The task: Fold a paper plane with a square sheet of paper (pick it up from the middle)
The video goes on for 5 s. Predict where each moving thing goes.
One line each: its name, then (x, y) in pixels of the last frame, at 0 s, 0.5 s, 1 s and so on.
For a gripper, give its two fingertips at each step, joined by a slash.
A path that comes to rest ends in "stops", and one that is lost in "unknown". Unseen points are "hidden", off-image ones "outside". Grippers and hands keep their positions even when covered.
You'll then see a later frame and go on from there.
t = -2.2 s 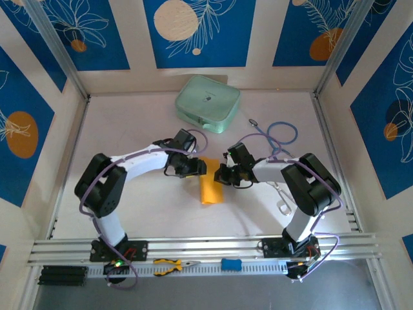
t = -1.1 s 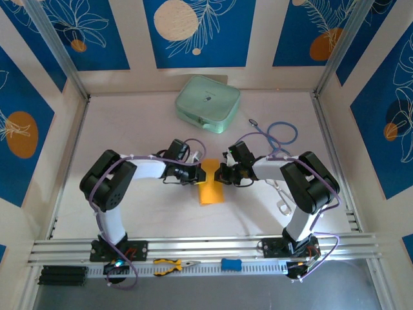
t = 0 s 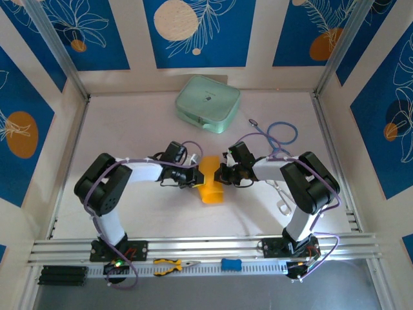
robot's left gripper: (205, 184)/(205, 184) (202, 189)/(202, 189) (204, 189)/(204, 189) (203, 195)/(203, 195) (204, 190)/(204, 190) (202, 200)/(202, 200) (201, 198)/(202, 198) (202, 203)/(202, 203) (200, 204)/(201, 204) (199, 207)/(199, 207) (198, 203)/(198, 203)

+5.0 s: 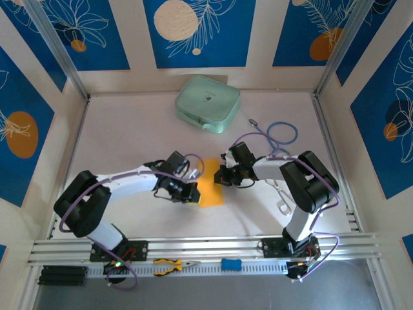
robot's left gripper: (198, 202)/(199, 202) (203, 177)/(203, 177) (203, 177)/(203, 177) (202, 177)/(202, 177) (200, 173)/(200, 173) (200, 168)/(201, 167) (199, 168)/(199, 168) (198, 167)/(198, 167) (194, 162)/(194, 162) (188, 157)/(188, 156) (198, 157)/(199, 156)
robot's right gripper: (215, 181)/(216, 182) (216, 182)/(216, 182) (216, 182)/(216, 182) (216, 182)/(216, 182) (216, 182)/(216, 182) (216, 182)/(216, 182) (215, 182)/(216, 182) (215, 182)/(215, 182) (215, 182)/(215, 182) (215, 182)/(215, 182) (215, 172)/(221, 174)

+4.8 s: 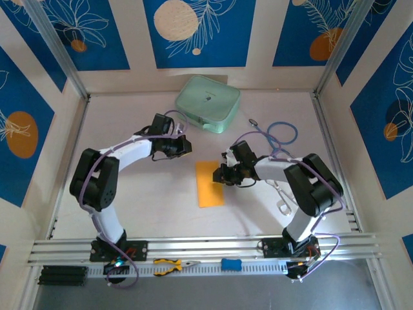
robot's left gripper: (191, 152)/(193, 151) (201, 164)/(203, 164) (201, 168)/(202, 168) stops
robot's right gripper: (213, 180)/(216, 181) (223, 184)/(229, 187) (219, 195)/(226, 198) (220, 197)/(227, 201) stops

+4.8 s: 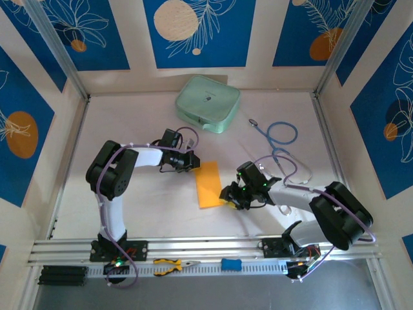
robot's right gripper: (221, 199)/(227, 203) (217, 196)/(222, 200) (216, 198)/(222, 203) (215, 204)/(221, 209) (213, 198)/(219, 204) (215, 195)/(221, 201) (216, 187)/(223, 193) (212, 183)/(219, 189) (211, 181)/(217, 185) (214, 181)/(215, 182) (214, 182)/(214, 183)

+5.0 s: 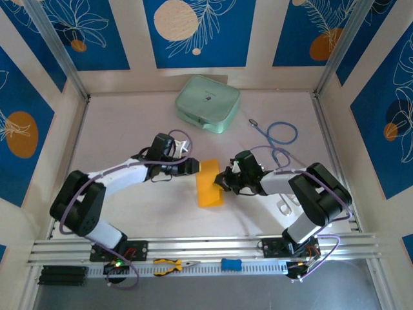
robot's left gripper: (195, 170)/(201, 169) (195, 181)/(202, 183) (204, 191)/(214, 199) (212, 194)/(223, 208) (212, 196)/(218, 202) (215, 199)/(216, 199) (213, 197)/(213, 197) (214, 197)/(215, 197) (214, 197)/(214, 197) (213, 196)/(213, 196) (209, 196)/(209, 196)
robot's right gripper: (214, 182)/(215, 183) (208, 178)/(210, 180) (213, 178)/(213, 178) (213, 178)/(213, 178) (213, 178)/(213, 178) (217, 174)/(223, 178) (228, 193)/(229, 193) (219, 195)/(220, 195) (218, 195)/(218, 195) (221, 199)/(221, 199) (221, 199)/(222, 199)

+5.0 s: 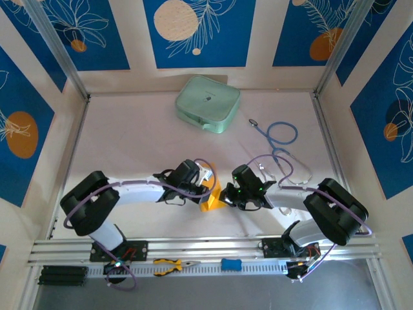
robot's left gripper: (209, 196)/(209, 196) (205, 193)/(205, 193) (201, 192)/(201, 193) stops
robot's right gripper: (221, 199)/(222, 199) (221, 199)/(221, 199) (221, 198)/(221, 198) (220, 198)/(221, 199) (220, 198)/(221, 199) (220, 198)/(220, 199) (220, 198)/(220, 199) (219, 198)/(220, 198) (219, 198)/(220, 198) (215, 193)/(216, 193) (206, 190)/(206, 190)

